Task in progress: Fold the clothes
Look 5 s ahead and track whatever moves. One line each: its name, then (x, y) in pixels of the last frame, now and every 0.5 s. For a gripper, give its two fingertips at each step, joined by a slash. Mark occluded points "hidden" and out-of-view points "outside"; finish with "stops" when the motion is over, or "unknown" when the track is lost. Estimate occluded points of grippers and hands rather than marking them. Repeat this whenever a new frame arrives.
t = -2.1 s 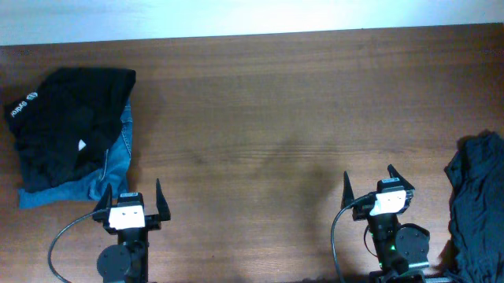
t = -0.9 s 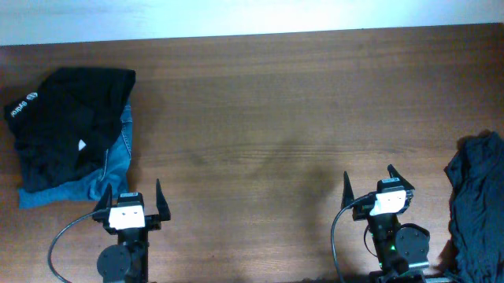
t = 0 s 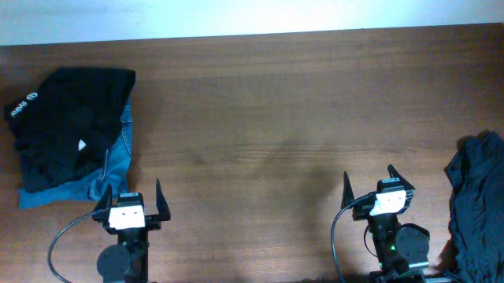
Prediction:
dark teal T-shirt: (482, 206) (482, 206) (482, 206) (482, 206) (482, 206) (482, 206) (482, 206) (477, 203) (413, 168) (332, 147) (306, 148)
robot's left gripper: (105, 189)/(151, 183) (107, 187)/(153, 181) (100, 172)/(148, 167) (118, 143)/(162, 142) (125, 142)/(167, 142) (125, 142)/(167, 142) (125, 142)/(167, 142) (125, 142)/(167, 142) (125, 142)/(167, 142) (125, 142)/(167, 142) (128, 135)/(170, 137)
robot's right gripper: (347, 173)/(389, 167) (351, 172)/(394, 168) (372, 160)/(419, 162) (361, 138)/(405, 135) (430, 139)/(466, 161) (437, 164)/(462, 187) (444, 165)/(461, 181) (451, 169)/(451, 169) (393, 108)/(393, 108) (302, 119)/(302, 119) (295, 122)/(295, 122)

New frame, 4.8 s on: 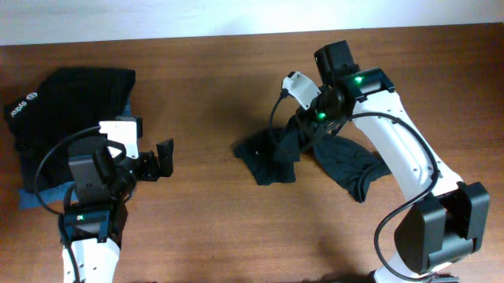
dark teal T-shirt: (310, 153) (301, 143) (277, 136) (272, 135) (272, 136) (263, 134) (220, 121) (207, 94) (202, 78) (196, 73) (194, 74)
robot's left gripper: (125, 141)/(167, 141) (155, 127)/(196, 135) (182, 129)/(220, 140) (188, 130)/(224, 138) (192, 120)/(220, 125) (208, 110)/(208, 110) (191, 63)/(191, 63) (181, 29)/(181, 29) (186, 14)/(186, 14) (175, 9)/(175, 9) (172, 3)/(172, 3)
robot's right gripper: (298, 121)/(298, 121) (275, 103)/(275, 103) (252, 99)/(254, 96) (276, 110)/(289, 99) (316, 101)/(328, 96) (331, 101)/(338, 98) (315, 121)/(325, 117) (287, 127)/(299, 119) (237, 137)/(248, 122) (211, 134)/(224, 118) (205, 117)/(218, 108)

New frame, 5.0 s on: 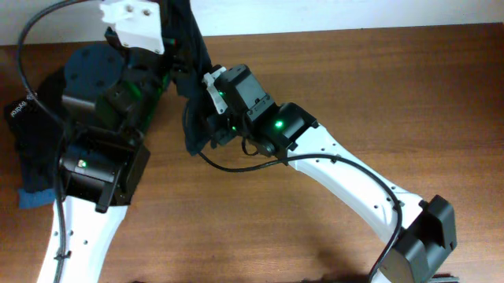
dark teal T-shirt: (194, 74) (209, 85) (215, 105) (209, 90) (201, 82) (195, 98) (188, 94) (184, 90) (188, 86) stops
robot's left gripper: (172, 3)/(172, 3) (160, 45)/(160, 45) (152, 68)/(152, 68) (161, 53)/(161, 53) (158, 15)/(158, 15) outside outside outside stops
robot's right gripper: (205, 117)/(218, 108) (255, 102)/(255, 102) (340, 79)/(346, 78) (323, 96)/(331, 93) (299, 106)/(306, 101) (255, 122)/(266, 107) (247, 129)/(258, 113) (235, 141)/(247, 121) (219, 155)/(229, 134) (216, 143)/(226, 123) (218, 137)/(223, 125)

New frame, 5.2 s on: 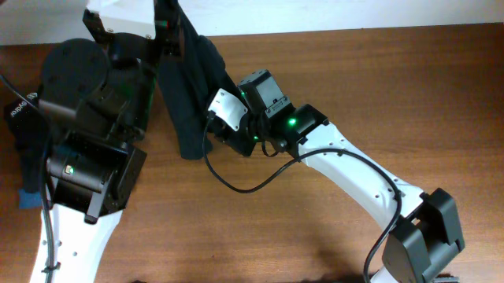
dark teal T-shirt: (191, 84) (189, 86) (189, 86) (194, 88) (212, 93) (240, 94) (263, 93) (266, 89) (265, 85) (256, 38) (272, 101)
robot's left gripper: outside outside outside outside outside (132, 31)/(132, 31) (127, 44)/(127, 44) (128, 46)/(128, 46) (152, 6)/(152, 6) outside (178, 97)/(178, 97)
robot's right gripper: (216, 139)/(224, 123) (217, 137)/(221, 129) (213, 134)/(219, 123) (222, 132)/(222, 132) (273, 97)/(273, 97) (348, 78)/(348, 78) (399, 67)/(399, 67) (405, 69)/(405, 69) (386, 53)/(386, 53) (392, 4)/(393, 4) (382, 105)/(382, 105)

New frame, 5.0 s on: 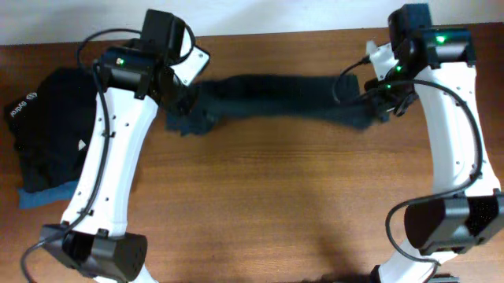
dark teal T-shirt: (272, 101) (274, 126) (277, 129) (277, 130) (277, 130) (276, 130) (276, 130) (276, 130) (276, 130) (276, 129) (274, 125)
robot's left gripper: (178, 97)/(178, 97) (188, 120)/(188, 120) (196, 120)/(196, 120) (202, 124)/(202, 124) (186, 108)/(214, 123) (180, 70)/(211, 81) (196, 95)/(218, 101) (199, 87)/(219, 92) (197, 95)/(218, 100) (205, 93)/(211, 94) (206, 77)/(207, 77)
robot's right gripper: (382, 105)/(382, 105) (366, 148)/(366, 148) (359, 152)/(360, 152) (359, 144)/(363, 143) (359, 143)/(364, 142) (359, 143)/(363, 141) (359, 143)/(363, 141) (359, 142)/(363, 141) (349, 117)/(359, 114) (348, 121)/(354, 120) (360, 119)/(366, 119)

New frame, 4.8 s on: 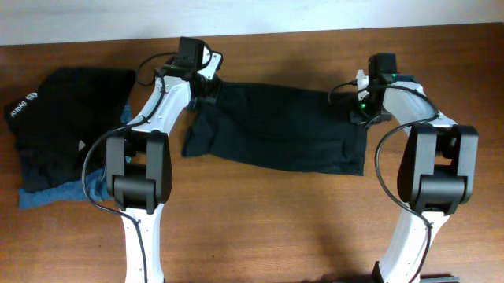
robot's left gripper: (208, 85)/(210, 85) (194, 77)/(196, 77) (173, 83)/(199, 89) (167, 91)/(199, 97) (177, 109)/(206, 115) (182, 113)/(210, 118) (182, 114)/(211, 118) (182, 114)/(211, 118) (182, 114)/(211, 118) (187, 116)/(209, 119) (192, 120)/(206, 122)
robot's right gripper: (356, 119)/(361, 119) (360, 120)/(366, 120) (357, 127)/(373, 127) (358, 133)/(375, 133) (336, 148)/(351, 147) (335, 157)/(346, 155) (343, 154)/(343, 154) (347, 134)/(347, 133) (349, 127)/(349, 127) stops

